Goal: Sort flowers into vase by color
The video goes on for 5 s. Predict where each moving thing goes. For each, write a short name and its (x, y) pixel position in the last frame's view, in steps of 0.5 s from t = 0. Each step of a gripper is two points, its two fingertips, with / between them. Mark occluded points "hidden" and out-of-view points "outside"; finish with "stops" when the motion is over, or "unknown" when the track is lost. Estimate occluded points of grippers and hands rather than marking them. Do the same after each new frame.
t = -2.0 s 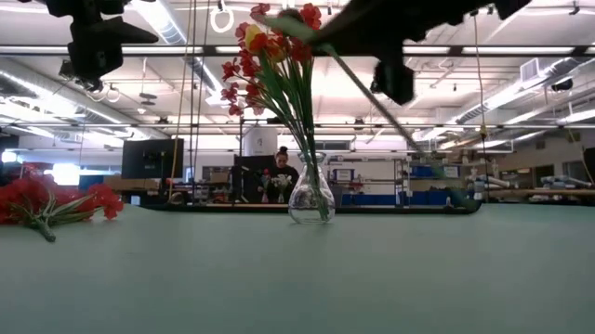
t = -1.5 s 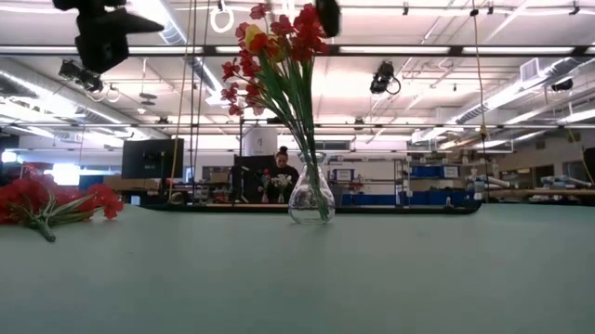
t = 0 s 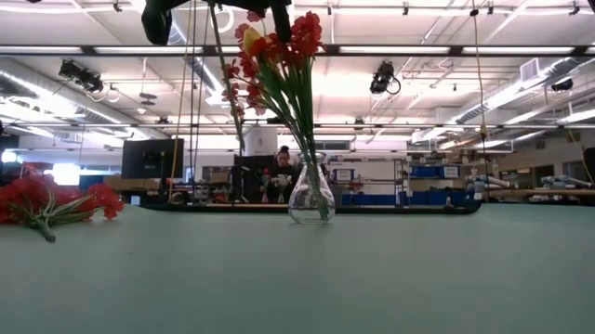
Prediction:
long green-stemmed flower: (219, 42) hidden (48, 13) hidden hidden hidden hidden hidden hidden hidden hidden
robot's left gripper: outside outside outside outside outside outside outside (30, 75)/(46, 58) (39, 112)/(67, 105) (52, 142)/(90, 142) (62, 167)/(103, 170)
robot's right gripper: outside outside/(207, 4) outside/(214, 21) (205, 9)/(221, 36) (205, 10)/(221, 38) (203, 5)/(221, 39) (203, 4)/(222, 40) (238, 63)/(264, 95) (295, 98)/(322, 127) (322, 114)/(341, 137) (351, 125)/(364, 142)

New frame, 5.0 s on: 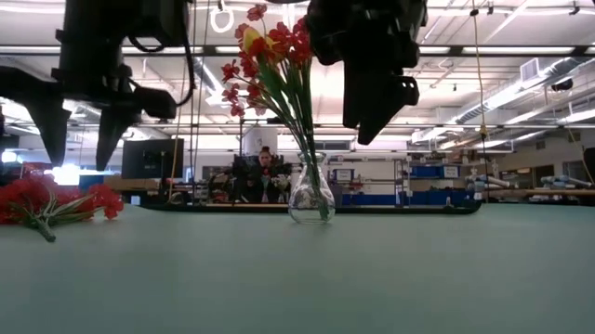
red flower bunch: (56, 205) (56, 205) (56, 205) (95, 204) (116, 147) (139, 79) (95, 56) (51, 33) (7, 10) hidden (7, 20)
robot's left gripper: (62, 167)/(103, 170) (43, 192)/(87, 200) (13, 225)/(63, 229) (54, 234)/(58, 234) (90, 158)/(93, 157) (117, 91)/(118, 88) (81, 57)/(81, 55) outside outside outside outside
robot's right gripper: (351, 125)/(364, 142) (363, 126)/(374, 142) (434, 175)/(438, 184) (422, 175)/(429, 185) (417, 171)/(425, 183) (353, 152)/(383, 172) (278, 92)/(315, 127) (279, 90)/(316, 124) (318, 112)/(360, 143) (333, 113)/(377, 145) (335, 111)/(381, 144)

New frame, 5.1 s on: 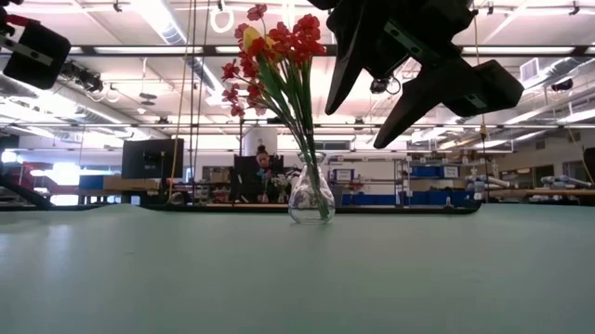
red flower bunch: (7, 20) (6, 11) hidden hidden hidden hidden hidden hidden hidden hidden (288, 6)
robot's right gripper: (335, 111)/(381, 144) (330, 112)/(376, 145) (340, 108)/(389, 143) (331, 114)/(377, 146) (361, 122)/(414, 151) outside outside outside outside outside (414, 18)/(418, 26)

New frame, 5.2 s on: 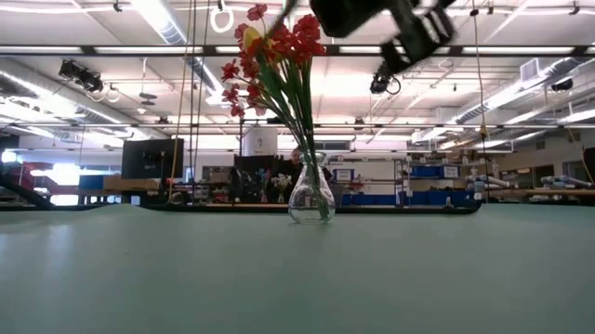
red flower bunch: (288, 6) (245, 6) (238, 3) hidden (226, 5) hidden hidden hidden hidden hidden (15, 10)

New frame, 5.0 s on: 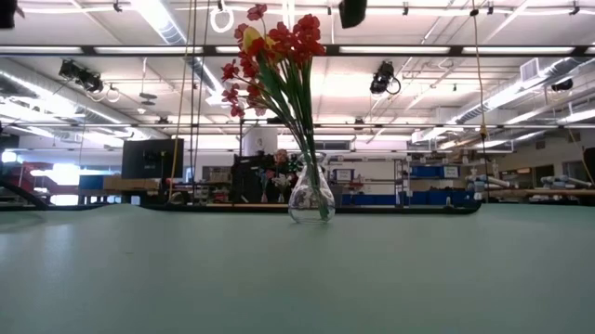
red flower bunch: (15, 10) (17, 20) hidden (89, 8) (131, 19) (133, 13) hidden hidden hidden (3, 36) (1, 45)
robot's left gripper: outside outside outside (93, 13)/(92, 12) (107, 52)/(107, 51) (112, 39)/(111, 38) outside outside outside outside outside
robot's right gripper: outside outside outside outside/(267, 27) (264, 21)/(281, 51) (286, 41)/(309, 73) (309, 38)/(336, 72) (309, 37)/(338, 70) (306, 34)/(335, 66) (302, 28)/(331, 60) (300, 29)/(329, 60)

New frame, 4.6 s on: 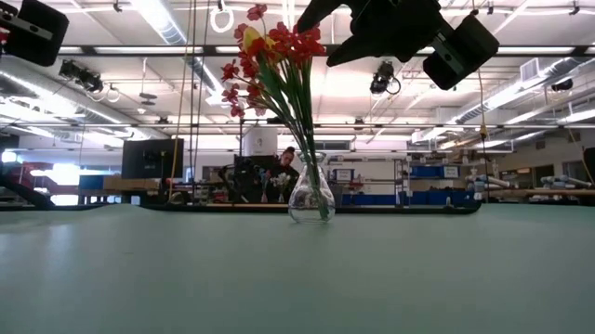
red flower bunch: (3, 36) (1, 47) hidden hidden hidden (14, 6) stops
robot's left gripper: outside outside outside outside outside outside outside outside outside (168, 24)/(168, 24) (164, 61)/(164, 61)
robot's right gripper: (302, 27)/(330, 59) (300, 28)/(329, 60) (296, 35)/(323, 64) (296, 34)/(324, 64) (292, 41)/(319, 70) (280, 32)/(301, 66) (315, 70)/(328, 93) outside outside outside (439, 2)/(439, 2)

